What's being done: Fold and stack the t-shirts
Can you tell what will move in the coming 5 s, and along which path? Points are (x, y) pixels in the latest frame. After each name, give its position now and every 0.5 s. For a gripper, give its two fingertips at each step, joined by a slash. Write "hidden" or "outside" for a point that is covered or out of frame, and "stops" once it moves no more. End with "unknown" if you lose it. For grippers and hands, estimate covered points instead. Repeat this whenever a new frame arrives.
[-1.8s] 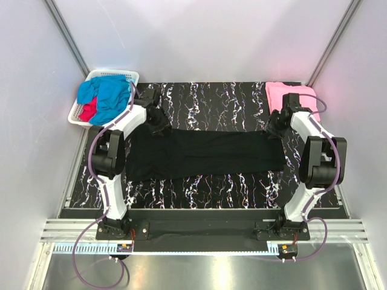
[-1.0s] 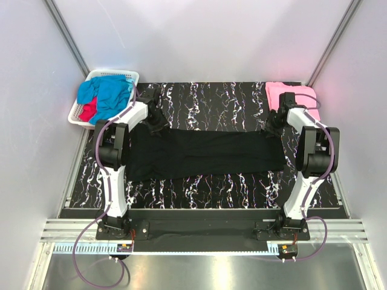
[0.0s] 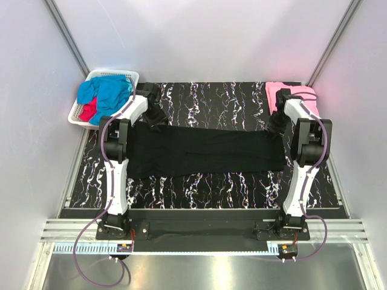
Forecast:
black t-shirt: (201, 150) (203, 150) (203, 150) (203, 150) (203, 150) (203, 151) (200, 152) (199, 152) (199, 153) (198, 158) (197, 160)
left gripper: (158, 130)/(166, 126) (156, 130)/(164, 126) (155, 130)/(163, 126) (152, 142)/(167, 138) (148, 157)/(163, 153) (148, 154)/(163, 150) (150, 145)/(164, 141) (150, 145)/(164, 142) (152, 132)/(167, 128) (155, 123)/(170, 119) (149, 131)/(164, 125)
right gripper: (267, 134)/(275, 138) (272, 134)/(281, 137) (274, 132)/(284, 135) (262, 140)/(277, 143) (258, 142)/(274, 145) (252, 147)/(269, 150) (249, 150)/(267, 154) (245, 155)/(263, 159) (239, 170)/(258, 174) (230, 179)/(250, 182) (222, 159)/(242, 162)

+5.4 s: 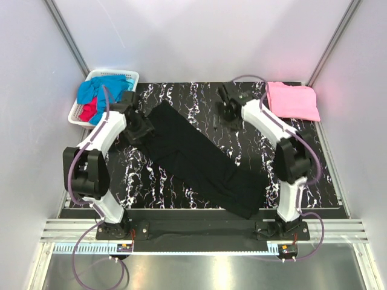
black t-shirt: (197, 160) (197, 160) (197, 160) (198, 159) (199, 158) (201, 157) (204, 155) (208, 153) stops
left gripper: (138, 145)/(154, 135) (163, 156)/(179, 149) (182, 169)/(196, 166) (182, 170)/(197, 167) (182, 171)/(198, 169) (181, 171)/(197, 169) (173, 163)/(190, 161) (165, 156)/(183, 152) (166, 143)/(182, 139) (170, 128)/(184, 125) (171, 126)/(185, 122)
right gripper: (215, 127)/(235, 131) (195, 128)/(211, 130) (182, 120)/(193, 121) (185, 121)/(196, 123) (187, 123)/(200, 125) (190, 123)/(203, 127) (195, 121)/(208, 124) (200, 118)/(212, 121) (207, 132)/(222, 132) (215, 151)/(233, 148) (215, 178)/(234, 174)

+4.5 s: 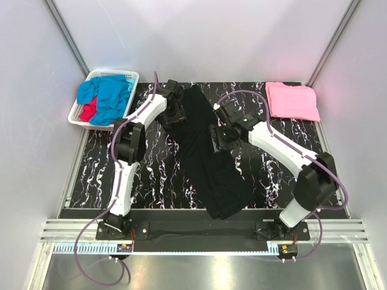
black t-shirt: (206, 152) (206, 152) (200, 153) (193, 155) (192, 155) (192, 155) (192, 155) (192, 154) (191, 151) (189, 145) (189, 144)
left gripper: (170, 127)/(184, 124) (171, 126)/(185, 122) (169, 124)/(183, 121) (164, 115)/(179, 110) (164, 102)/(180, 95) (160, 113)/(175, 105) (170, 135)/(185, 130) (171, 136)/(184, 132) (172, 129)/(185, 125) (169, 121)/(183, 117) (163, 139)/(178, 133)
right gripper: (215, 152)/(233, 149) (215, 180)/(234, 175) (204, 185)/(223, 179) (192, 191)/(210, 183) (187, 179)/(205, 173) (190, 161)/(207, 157) (195, 168)/(213, 162) (192, 173)/(210, 168) (188, 168)/(206, 163) (187, 162)/(204, 156) (197, 171)/(214, 167)

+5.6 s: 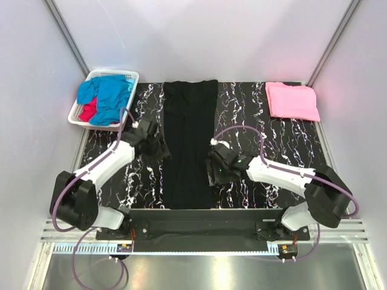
black t-shirt: (189, 144) (189, 144) (189, 144) (189, 144) (189, 144) (189, 144) (189, 148) (189, 150) (189, 139) (190, 131) (191, 123)
left gripper: (156, 165)/(171, 158) (157, 186)/(171, 178) (161, 194)/(175, 186) (156, 198)/(168, 190) (157, 200)/(168, 194) (160, 202)/(166, 199) (161, 206)/(166, 203) (164, 207)/(169, 205) (164, 179)/(170, 177) (165, 150)/(171, 147) (168, 125)/(176, 121)
right gripper: (211, 185)/(229, 183) (207, 195)/(222, 194) (200, 202)/(215, 203) (198, 202)/(214, 204) (196, 202)/(211, 204) (202, 204)/(208, 205) (205, 207)/(210, 209) (208, 205)/(213, 207) (211, 185)/(216, 187) (209, 149)/(214, 150) (205, 125)/(212, 126)

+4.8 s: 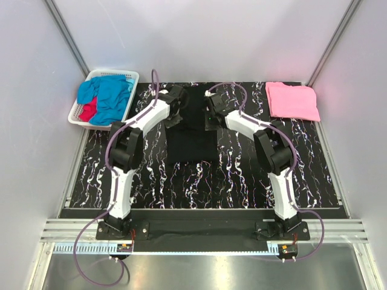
black t-shirt: (191, 124) (190, 119) (190, 118) (190, 118) (190, 118) (191, 121) (195, 139) (198, 156) (193, 167) stops
left gripper: (170, 127)/(175, 125) (165, 120)/(178, 113) (163, 118)/(177, 111) (162, 126)/(178, 118) (169, 140)/(186, 134) (170, 148)/(187, 140) (171, 170)/(189, 163) (171, 192)/(190, 185) (163, 197)/(182, 191) (157, 195)/(177, 187) (156, 184)/(173, 175)
right gripper: (206, 129)/(212, 130) (204, 118)/(212, 118) (208, 117)/(217, 118) (213, 120)/(223, 121) (209, 131)/(219, 132) (208, 148)/(219, 148) (213, 172)/(225, 172) (219, 195)/(231, 196) (223, 190)/(237, 190) (212, 182)/(226, 181) (204, 177)/(218, 175)

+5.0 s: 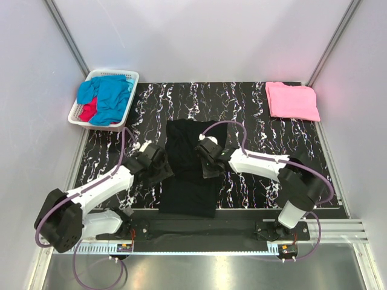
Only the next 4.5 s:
left gripper: (155, 185)/(173, 176) (163, 175)/(179, 166) (164, 169)/(178, 161) (162, 160)/(174, 152) (159, 167)/(170, 159) (154, 184)/(165, 175) (150, 200)/(161, 192) (153, 206)/(165, 199) (158, 207)/(170, 202) (161, 207)/(172, 204)
right gripper: (204, 178)/(218, 176) (200, 170)/(214, 169) (203, 163)/(217, 162) (207, 159)/(220, 160) (213, 168)/(225, 170) (219, 183)/(231, 186) (226, 198)/(236, 202) (221, 206)/(231, 210) (215, 208)/(224, 213) (212, 207)/(220, 211)

